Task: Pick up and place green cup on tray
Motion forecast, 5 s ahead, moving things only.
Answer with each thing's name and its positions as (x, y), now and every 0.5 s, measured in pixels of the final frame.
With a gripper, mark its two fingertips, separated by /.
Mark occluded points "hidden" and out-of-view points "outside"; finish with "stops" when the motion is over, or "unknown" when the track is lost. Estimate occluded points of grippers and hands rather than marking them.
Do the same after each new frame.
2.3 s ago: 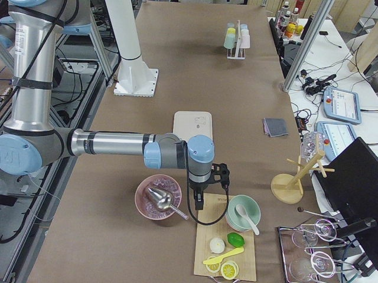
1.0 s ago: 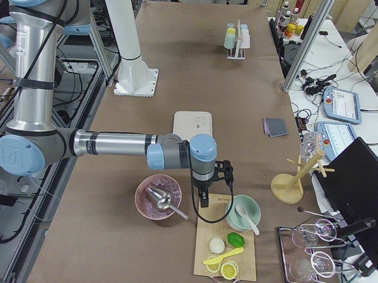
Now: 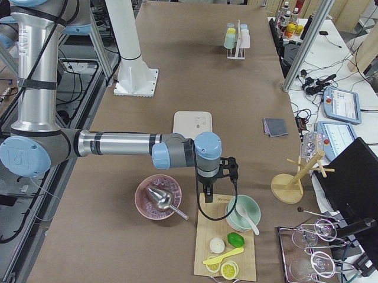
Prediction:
robot's left gripper: outside/(228, 4) outside/(228, 2) outside outside/(220, 4) (217, 19)/(210, 23) (212, 34)/(201, 38) (209, 39)/(198, 44) (213, 35)/(205, 37) (217, 34)/(211, 33) (216, 39)/(211, 35) (217, 45)/(212, 40)
robot's right gripper: (206, 178)/(208, 198) (210, 157)/(209, 175) (208, 149)/(208, 165) (208, 143)/(208, 158) (203, 141)/(204, 156) (198, 149)/(199, 164) (200, 150)/(200, 160) (200, 151)/(200, 159) (200, 153)/(200, 158) stops

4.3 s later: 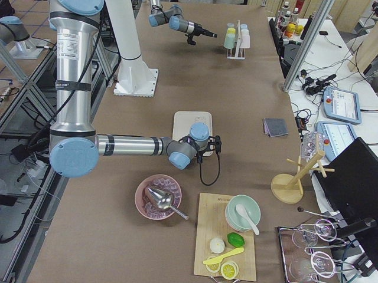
cream rectangular tray: (193, 133) (193, 131) (193, 129) (196, 122) (204, 100) (209, 82) (208, 75) (207, 75) (206, 77) (206, 78) (206, 80)
robot's left gripper: (217, 36)/(211, 33) (216, 43)/(211, 39) (218, 45)/(213, 40) (220, 43)/(216, 38) (224, 42)/(219, 37) (228, 42)/(222, 37) (230, 42)/(224, 37) (232, 42)/(226, 36) (233, 42)/(227, 36) (234, 41)/(229, 35) (236, 38)/(231, 34)
robot's right gripper: (199, 153)/(200, 158) (199, 154)/(199, 158) (200, 155)/(200, 156) (205, 143)/(205, 143) (214, 116)/(214, 117) (217, 96)/(217, 96) (215, 88)/(215, 89) (214, 89)/(214, 90) (213, 92)/(213, 93) (212, 94)/(212, 95) (212, 96)/(212, 97)

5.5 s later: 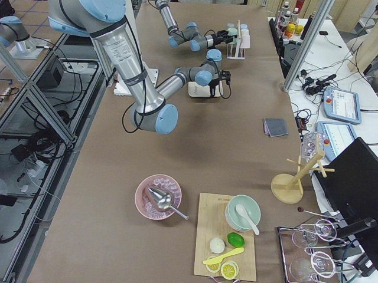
pale green cup: (232, 36) (232, 29) (232, 21) (229, 27) (224, 37) (218, 52) (213, 61) (211, 66) (208, 72) (206, 75) (205, 76)
robot's left gripper: (237, 35)/(233, 31) (237, 32)/(233, 28) (237, 19)/(233, 17) (234, 20)/(231, 21) (230, 33)/(225, 40) (225, 51)/(217, 58) (218, 67)/(210, 72) (214, 74)/(205, 77) (212, 78)/(203, 80) (209, 81)/(200, 82) (208, 82)/(199, 83)
robot's right gripper: (212, 97)/(212, 97) (212, 97)/(212, 98) (211, 97)/(212, 100) (215, 96)/(215, 105) (221, 103)/(221, 114) (224, 123)/(226, 135) (216, 154)/(218, 171) (200, 175)/(200, 195) (196, 178)/(196, 198) stops

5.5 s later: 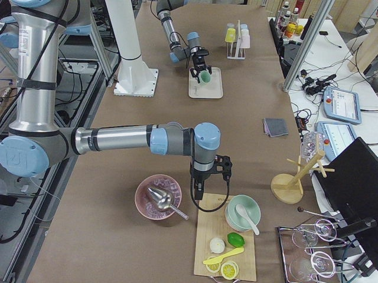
robot's left gripper: (208, 82)/(199, 83) (209, 80)/(198, 82) (210, 80)/(197, 81) (209, 75)/(197, 77) (210, 66)/(197, 67) (228, 45)/(214, 49) (246, 24)/(235, 31) outside/(252, 6) outside outside outside/(225, 1)

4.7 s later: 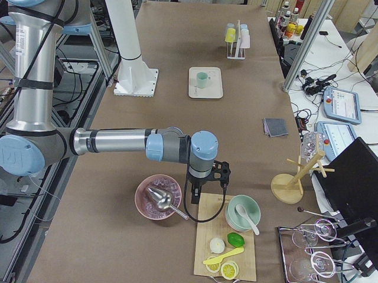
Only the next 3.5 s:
robot's left gripper: outside outside/(223, 2) outside/(218, 1) outside stops

